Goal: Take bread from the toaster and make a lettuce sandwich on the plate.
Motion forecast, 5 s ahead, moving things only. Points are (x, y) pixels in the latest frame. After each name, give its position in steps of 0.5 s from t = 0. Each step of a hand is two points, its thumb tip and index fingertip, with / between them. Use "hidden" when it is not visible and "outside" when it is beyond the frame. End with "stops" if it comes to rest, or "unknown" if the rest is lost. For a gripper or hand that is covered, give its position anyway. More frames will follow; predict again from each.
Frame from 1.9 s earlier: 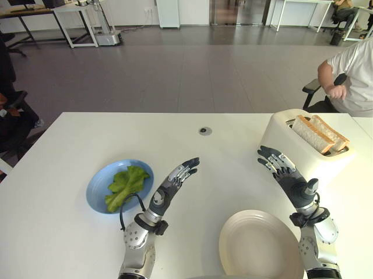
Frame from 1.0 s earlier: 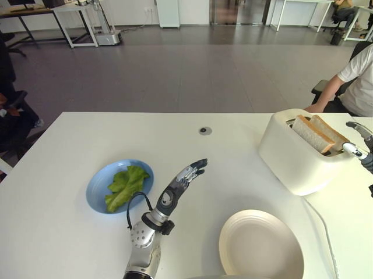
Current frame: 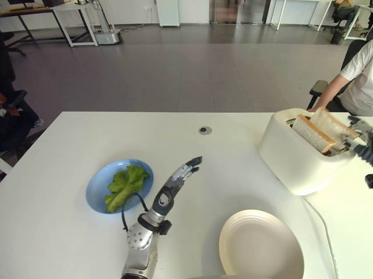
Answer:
bread slice: (332, 132) (320, 185) (277, 228) (258, 243) stops
green lettuce leaf: (126, 186) (126, 186) (126, 186) (126, 186) (151, 189) (193, 195) (234, 201) (252, 220) (262, 232) (264, 229) (266, 225)
beige plate: (261, 249) (261, 249) (261, 247) (260, 243) stops
left robot hand: (165, 199)/(201, 161) (128, 174)/(128, 141) (125, 176)/(119, 147) (131, 188)/(119, 166) (156, 198)/(144, 178) (190, 201)/(186, 183) (224, 204)/(228, 188) (250, 236)/(254, 206) (259, 250)/(264, 219) (254, 240)/(258, 221) (257, 238)/(258, 217)
right robot hand: (345, 142)/(351, 128) (341, 173)/(333, 154) (289, 196)/(270, 190) (267, 201)/(241, 196) (272, 193)/(243, 182) (279, 182)/(247, 170) (286, 172)/(252, 158) (284, 171)/(251, 157) (284, 171)/(250, 156) (283, 172)/(249, 157) (280, 171)/(247, 157)

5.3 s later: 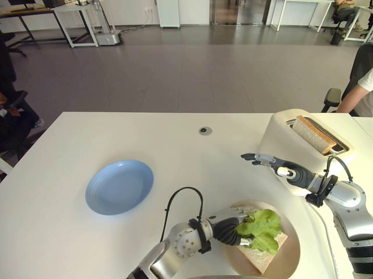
bread slice: (256, 240) (255, 239) (252, 233) (249, 228) stops
green lettuce leaf: (260, 230) (258, 223) (252, 217) (247, 212) (247, 212) (248, 212) (252, 212) (255, 213) (257, 220) (257, 224) (257, 224)
beige plate: (259, 240) (259, 239) (255, 233) (252, 228) stops
left robot hand: (252, 241)/(253, 218) (261, 240)/(258, 208) (242, 225)/(242, 188) (229, 215)/(231, 177) (235, 222)/(238, 195) (240, 227)/(243, 209) (240, 225)/(245, 210) (241, 223)/(246, 210) (252, 243)/(253, 209) (245, 240)/(244, 193) (222, 216)/(221, 169)
right robot hand: (278, 171)/(244, 158) (274, 173)/(241, 160) (283, 162)/(253, 138) (291, 153)/(267, 120) (297, 150)/(285, 118) (301, 148)/(299, 116) (299, 149)/(295, 118) (297, 151)/(291, 119) (297, 150)/(291, 119) (306, 150)/(306, 121) (321, 150)/(328, 126)

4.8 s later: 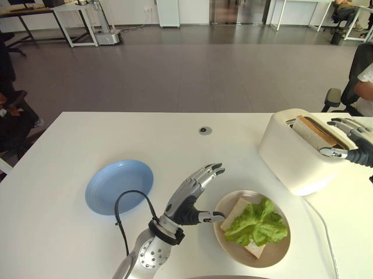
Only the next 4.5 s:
bread slice: (249, 228) (249, 228) (249, 228) (249, 228) (249, 228) (249, 228) (249, 229) (242, 224) (229, 191) (221, 162)
bread slice: (311, 140) (312, 139) (336, 101) (284, 184) (260, 215) (257, 217) (256, 220) (246, 214) (231, 182) (223, 153)
green lettuce leaf: (257, 224) (257, 224) (257, 224) (257, 224) (257, 225) (257, 225) (257, 228) (249, 222) (234, 189) (226, 160)
beige plate: (252, 228) (252, 228) (252, 228) (252, 228) (252, 228) (252, 228) (253, 229) (246, 224) (232, 192) (223, 162)
left robot hand: (225, 218)/(224, 170) (218, 214)/(217, 166) (214, 219)/(213, 166) (223, 241)/(225, 171) (238, 263)/(247, 197) (243, 274)/(263, 230) (242, 277)/(264, 239) (218, 247)/(227, 225) (209, 219)/(212, 206) (209, 206)/(210, 194)
right robot hand: (320, 151)/(328, 123) (323, 148)/(328, 132) (372, 96)/(372, 91) (305, 170)/(301, 162) (274, 200)/(269, 190) (270, 202)/(264, 191) (299, 170)/(268, 161) (318, 249)/(298, 235) (274, 234)/(264, 223) (236, 198)/(230, 184)

